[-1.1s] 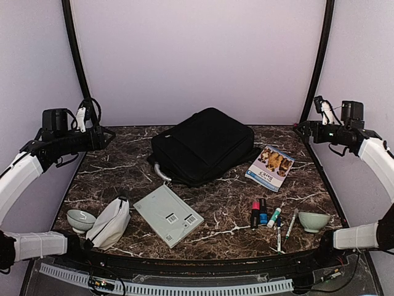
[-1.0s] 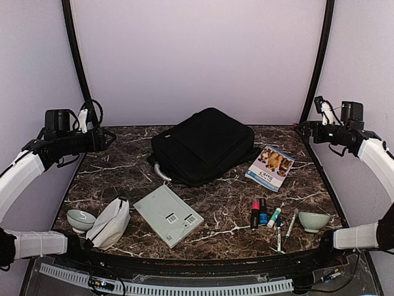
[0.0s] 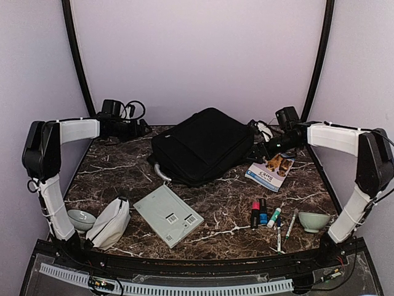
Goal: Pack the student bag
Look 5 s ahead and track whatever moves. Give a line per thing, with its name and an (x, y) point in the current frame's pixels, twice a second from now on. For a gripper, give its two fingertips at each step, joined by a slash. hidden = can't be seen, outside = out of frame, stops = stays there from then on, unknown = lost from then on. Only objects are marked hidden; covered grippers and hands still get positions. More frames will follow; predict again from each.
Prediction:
black backpack: (203, 147) (201, 148) (200, 149) (198, 149) (197, 150) stops
robot's left gripper: (137, 136)/(152, 131) (157, 139)/(171, 135) (155, 159)/(169, 157) (121, 152)/(140, 149) (102, 190)/(103, 190) (85, 222)/(86, 222) (82, 217)/(83, 217) (83, 222)/(83, 222) (93, 201)/(93, 201) (147, 169)/(153, 169) (182, 182)/(193, 190)
robot's right gripper: (245, 158)/(255, 151) (236, 161)/(247, 155) (229, 158)/(240, 153) (225, 157)/(236, 152) (225, 152)/(235, 148) (225, 153)/(234, 149) (224, 157)/(234, 153) (225, 158)/(233, 154) (225, 157)/(234, 153) (253, 167)/(263, 158) (268, 192)/(278, 175)

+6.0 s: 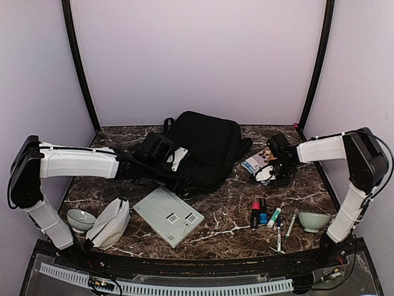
dog picture book: (267, 165) (268, 163) (268, 163) (268, 163) (268, 163) (268, 163) (264, 167) (257, 176) stops
robot's left gripper: (185, 181)/(196, 188) (182, 178)/(195, 185) (196, 164)/(209, 170) (212, 168)/(227, 170) (229, 190)/(244, 192) (230, 190)/(246, 191) (229, 184)/(245, 180) (227, 183)/(242, 176) (228, 189)/(242, 179) (237, 185)/(248, 174) (240, 179)/(245, 175)
robot's right gripper: (273, 183)/(272, 177) (266, 170)/(266, 169) (270, 152)/(277, 144) (277, 152)/(288, 149) (275, 156)/(287, 155) (273, 157)/(289, 155) (273, 170)/(288, 165) (272, 187)/(283, 181) (263, 172)/(276, 166) (262, 180)/(273, 174) (264, 182)/(275, 177)

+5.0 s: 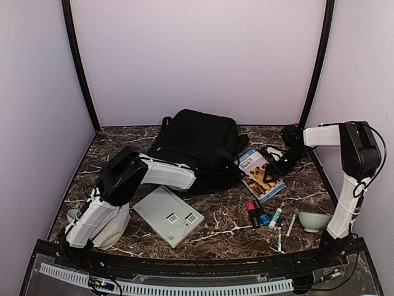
dog picture book: (259, 175) (257, 176) (259, 173) (269, 165) (238, 133) (232, 135) (230, 133) (251, 130) (254, 140) (260, 136) (267, 126)
robot's left gripper: (239, 180)/(245, 175) (243, 179)/(250, 173) (249, 177)/(251, 175) (260, 166)/(261, 166) (226, 132)/(226, 132) (220, 135)/(220, 134) (213, 136)/(217, 134) (186, 137)/(197, 147) (177, 163)/(182, 177) (180, 169)/(182, 173) (194, 155)/(195, 155)
robot's right gripper: (264, 182)/(275, 177) (264, 185)/(274, 180) (266, 185)/(277, 181) (281, 150)/(294, 146) (265, 138)/(269, 136) (248, 140)/(246, 138) (246, 138)/(246, 139) (263, 134)/(263, 134) (266, 144)/(266, 144) (268, 147)/(268, 147) (278, 128)/(279, 128)

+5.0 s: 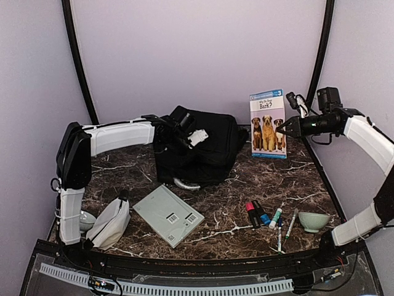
black backpack: (197, 148) (203, 141) (201, 147) (205, 145) (208, 145) (211, 145) (210, 144) (215, 143) (213, 145) (213, 147) (212, 148)
dog picture book: (268, 125) (259, 136) (246, 168) (232, 181) (224, 182) (221, 175) (221, 167) (225, 170) (213, 174) (211, 176) (206, 176)
robot's left gripper: (193, 157)/(193, 158) (207, 134)/(208, 134) (209, 132)/(210, 132) (212, 128)/(213, 128) (220, 130)/(220, 130) (220, 133)/(221, 133) (222, 139)/(223, 139) (224, 142)/(224, 142) (221, 146)/(222, 146) stops
robot's right gripper: (278, 129)/(278, 129) (268, 139)/(268, 139) (255, 169)/(255, 169) (248, 178)/(248, 178) (230, 177)/(231, 177) (233, 171)/(234, 172) (234, 162)/(235, 165) (244, 160)/(253, 163) (249, 181)/(254, 174) (236, 202)/(237, 186) (217, 208)/(216, 191)

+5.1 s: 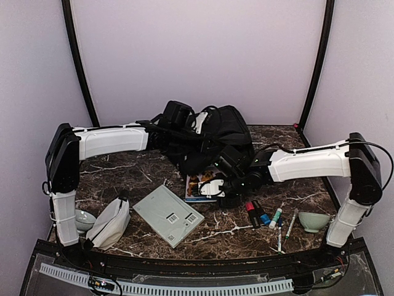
black backpack: (212, 148) (212, 151) (212, 153) (212, 157) (212, 161) (213, 166) (214, 161) (215, 152) (215, 147) stops
dog picture book: (205, 176) (204, 175) (207, 167) (208, 164) (208, 166) (208, 168) hidden hidden hidden hidden hidden
robot's left gripper: (219, 147)/(219, 147) (219, 150)/(219, 151) (219, 151)/(220, 151) (218, 150)/(218, 150) (207, 140)/(217, 143) (165, 151)/(180, 153) (148, 191)/(163, 191) (147, 205)/(162, 204) (149, 207)/(164, 206) (140, 219)/(161, 213) (152, 220)/(171, 214)
robot's right gripper: (216, 207)/(215, 190) (216, 201)/(215, 189) (219, 183)/(220, 175) (218, 173)/(219, 165) (220, 181)/(223, 171) (220, 201)/(221, 190) (214, 206)/(215, 197) (217, 186)/(219, 179) (216, 219)/(216, 214) (201, 210)/(202, 204) (191, 214)/(196, 207)

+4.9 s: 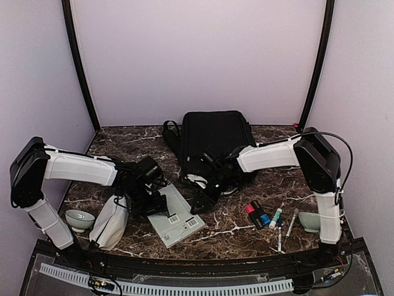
black backpack: (215, 147) (217, 147) (218, 147) (219, 146) (219, 146) (219, 146) (219, 146) (220, 146) (221, 145) (224, 145) (226, 145)
grey notebook with barcodes: (172, 215) (185, 209) (197, 204) (200, 205) (202, 205) (200, 204) (199, 202) (200, 197) (198, 195) (195, 195) (193, 195)
robot's left gripper: (149, 222)/(169, 215) (159, 212)/(175, 207) (175, 204)/(189, 202) (170, 208)/(188, 203) (172, 206)/(188, 197) (173, 201)/(187, 194) (172, 194)/(186, 189) (175, 184)/(189, 178) (187, 170)/(200, 163) (191, 164)/(203, 158) (182, 171)/(192, 163)
robot's right gripper: (192, 214)/(196, 207) (194, 205)/(200, 200) (192, 191)/(197, 184) (203, 194)/(210, 187) (210, 202)/(217, 194) (202, 194)/(209, 189) (200, 192)/(207, 187) (200, 192)/(207, 187) (205, 190)/(213, 187) (207, 197)/(214, 195) (206, 199)/(214, 197)

